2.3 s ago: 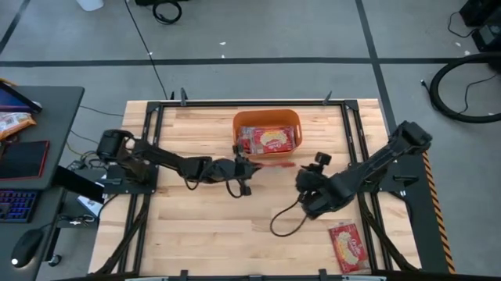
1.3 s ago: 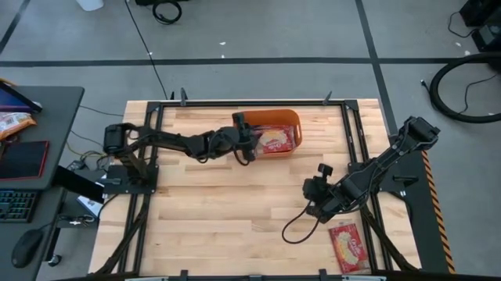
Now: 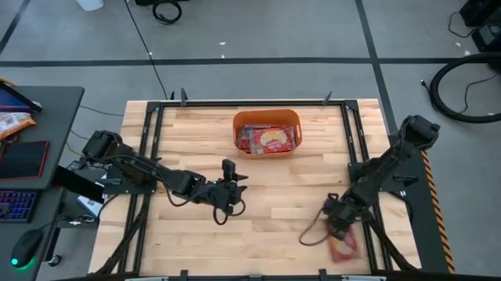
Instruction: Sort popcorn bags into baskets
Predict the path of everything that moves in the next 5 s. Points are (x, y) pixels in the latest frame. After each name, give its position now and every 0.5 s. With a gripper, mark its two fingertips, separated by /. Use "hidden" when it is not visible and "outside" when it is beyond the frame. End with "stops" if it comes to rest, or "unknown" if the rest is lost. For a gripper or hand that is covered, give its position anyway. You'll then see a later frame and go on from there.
red popcorn bag: (342, 239) (290, 178) (290, 179) (288, 180) (279, 180) stops
robot's left gripper: (248, 176)/(247, 185) (253, 185)/(252, 195) (265, 179)/(264, 188) (271, 177)/(270, 185) (269, 183)/(265, 188) (269, 181)/(264, 186) (270, 178)/(265, 181) (272, 179)/(267, 182) stops
robot's right gripper: (341, 229)/(343, 226) (290, 197)/(291, 193) (296, 191)/(296, 187) (310, 177)/(312, 174) (291, 186)/(292, 183) (293, 188)/(294, 185) (290, 188)/(291, 185) (290, 184)/(291, 181) (297, 186)/(298, 183) (288, 198)/(289, 194) (285, 204)/(284, 196)

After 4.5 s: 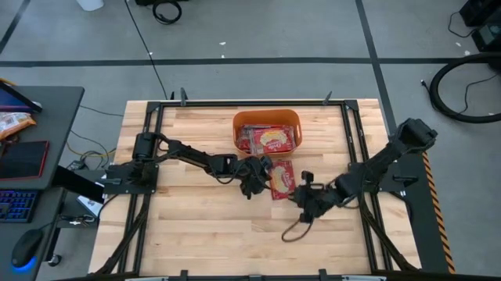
red popcorn bag: (283, 180) (282, 180) (282, 180) (281, 182) (276, 187) (273, 183) (271, 160) (268, 137) (266, 118) stops
robot's left gripper: (271, 179)/(271, 179) (272, 180)/(270, 183) (268, 180)/(266, 183) (268, 186)/(265, 190) (271, 180)/(267, 187) (268, 183)/(267, 183) (261, 145)/(261, 147) (256, 124)/(257, 126) (258, 129)/(259, 139) (263, 154)/(263, 161) (246, 154)/(246, 161)
robot's right gripper: (288, 198)/(289, 194) (285, 204)/(284, 196) (285, 199)/(285, 194) (285, 197)/(285, 196) (280, 200)/(280, 200) (285, 197)/(285, 193) (298, 190)/(298, 185) (297, 189)/(297, 185) (298, 188)/(299, 184) (302, 182)/(302, 179) (309, 170)/(309, 170)

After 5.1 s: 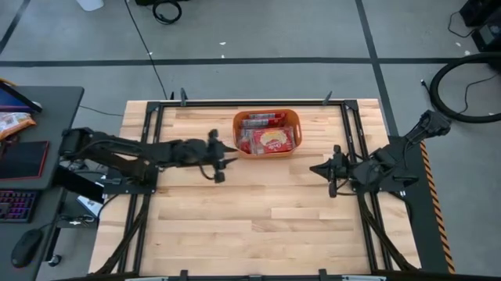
robot's left gripper: (240, 152)/(241, 159) (217, 146)/(218, 153) (202, 144)/(203, 150) (194, 144)/(196, 150) (197, 149)/(198, 154) (193, 146)/(195, 152) (195, 155)/(196, 161) stops

